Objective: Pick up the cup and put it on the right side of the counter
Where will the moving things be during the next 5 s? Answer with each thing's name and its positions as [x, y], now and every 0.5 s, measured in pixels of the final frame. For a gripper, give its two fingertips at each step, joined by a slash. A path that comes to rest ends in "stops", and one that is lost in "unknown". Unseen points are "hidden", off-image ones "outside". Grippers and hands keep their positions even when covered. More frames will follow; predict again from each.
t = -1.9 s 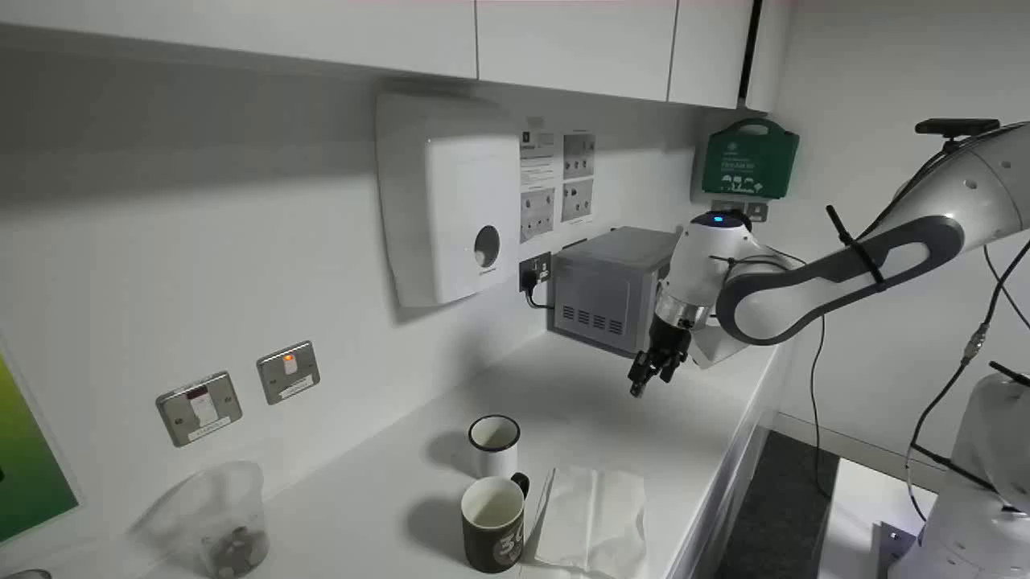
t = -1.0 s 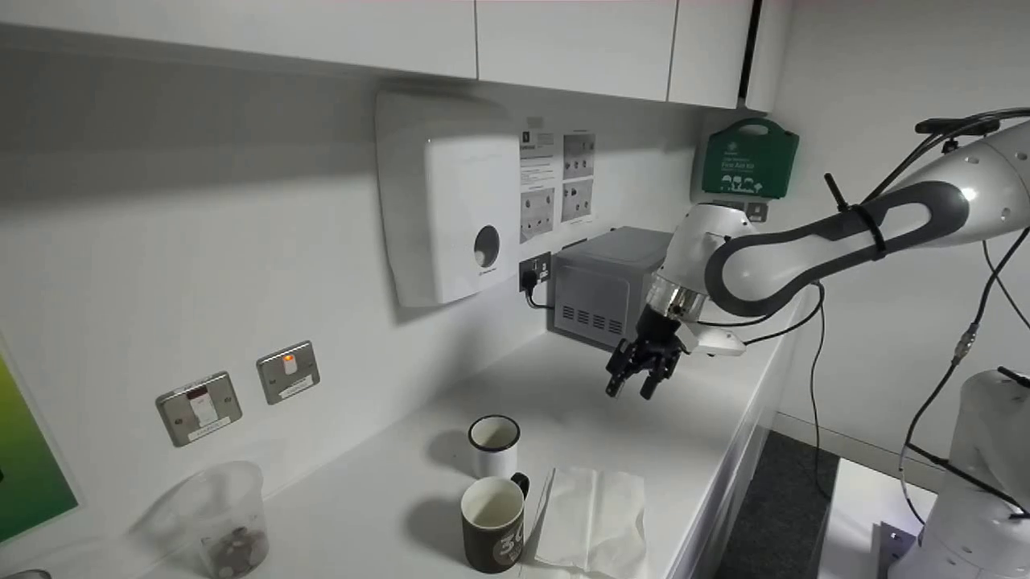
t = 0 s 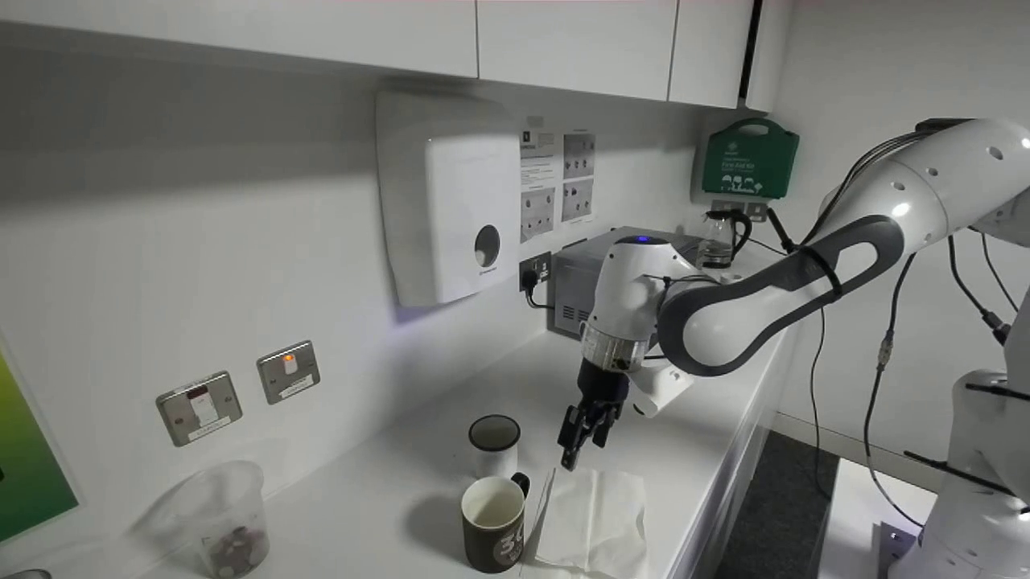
gripper: [597, 444]/[569, 466] [575, 455]/[535, 471] [564, 469]/[520, 484] [560, 467]/[515, 478] [550, 472]/[504, 478] [549, 487]/[503, 495] [546, 493]/[500, 502] [550, 495]/[501, 511] [553, 500]/[508, 518] [533, 511]/[516, 517] [526, 513]/[521, 515]

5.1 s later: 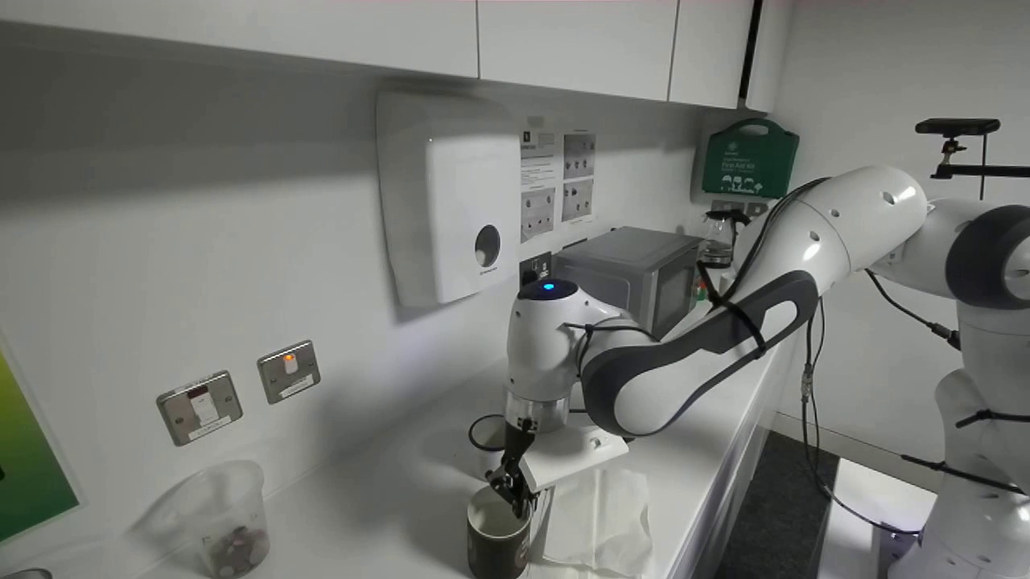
black printed mug: [499, 532] [491, 517] [513, 457] [566, 419] [612, 390] [642, 379] [648, 379] [650, 382] [655, 367] [669, 356] [685, 348]
gripper: [526, 513]/[521, 515] [521, 499]/[516, 501] [541, 438]/[537, 440] [588, 401]/[584, 403] [633, 374]/[629, 376] [667, 369]/[663, 370] [671, 369]/[667, 369] [671, 377]/[666, 377] [676, 364]/[672, 363] [688, 348]/[684, 346] [703, 344]/[699, 343]

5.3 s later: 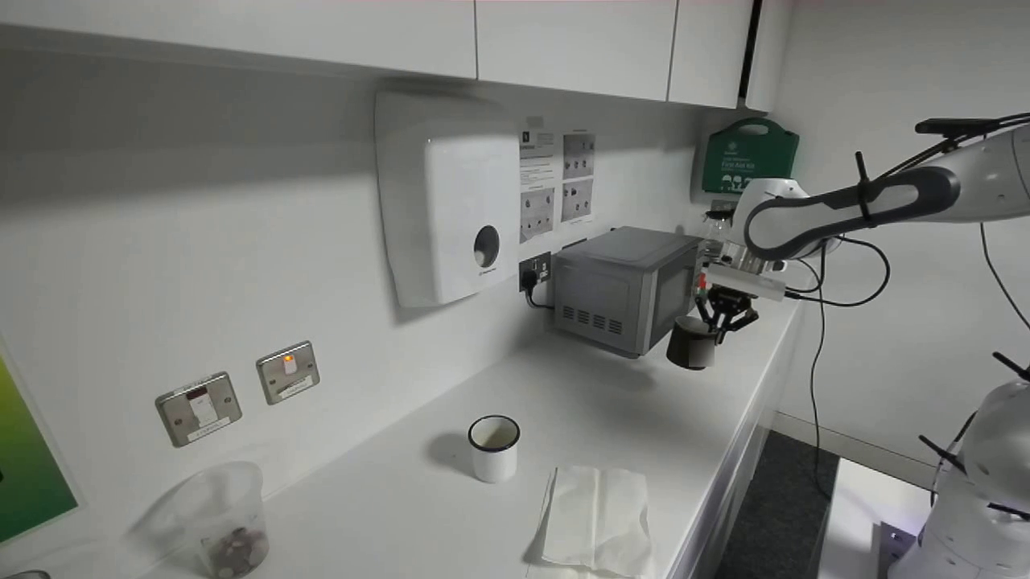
black printed mug: [694, 344] [700, 346] [697, 351] [697, 343] [706, 333] [715, 323] [722, 322] stops
gripper: [714, 344]/[710, 343] [721, 347]/[717, 345] [719, 351]/[715, 349] [716, 346]/[712, 344] [726, 332]/[723, 330] [731, 327]/[728, 325] [740, 324]/[737, 323] stops

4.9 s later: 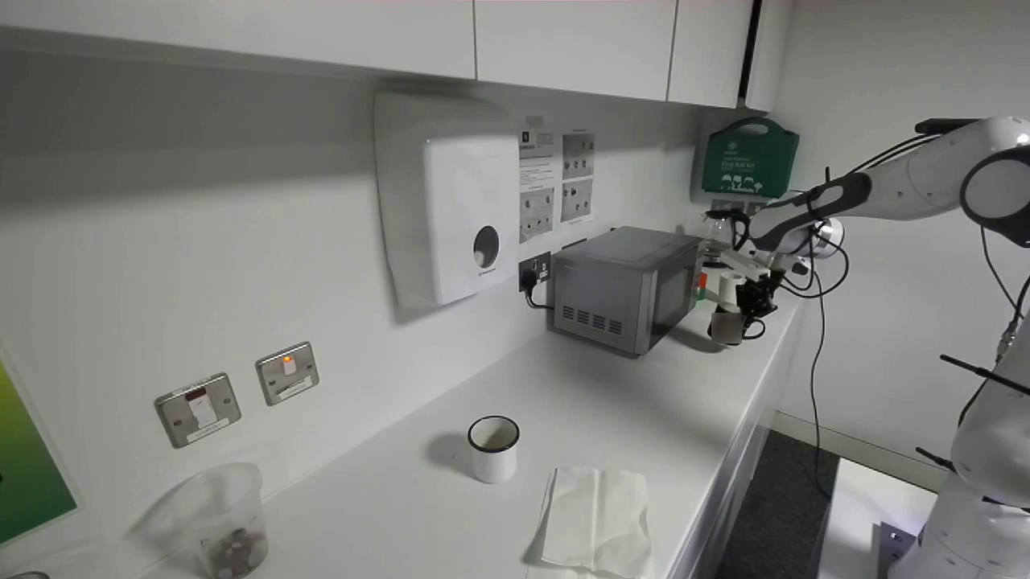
black printed mug: [729, 326] [731, 319] [732, 312] [735, 305] [745, 302] [749, 299] [753, 299] [758, 302] stops
gripper: [744, 328]/[742, 326] [742, 326]/[740, 324] [744, 309]/[742, 307] [745, 308]/[744, 306] [754, 305]/[753, 303] [757, 302]/[756, 300] [762, 303]/[761, 301] [771, 306]/[770, 304] stops

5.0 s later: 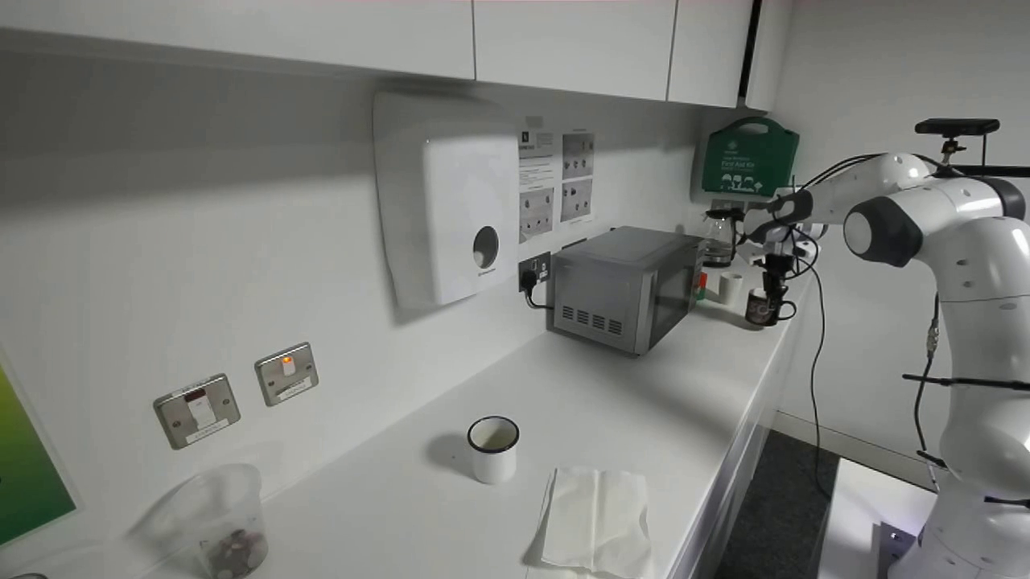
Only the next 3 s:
gripper: [772, 309]/[771, 308] [769, 316]/[768, 315] [772, 315]/[766, 309] [776, 309]/[766, 297] [780, 294]/[771, 282] [770, 280]/[760, 268] [777, 290]/[758, 277]

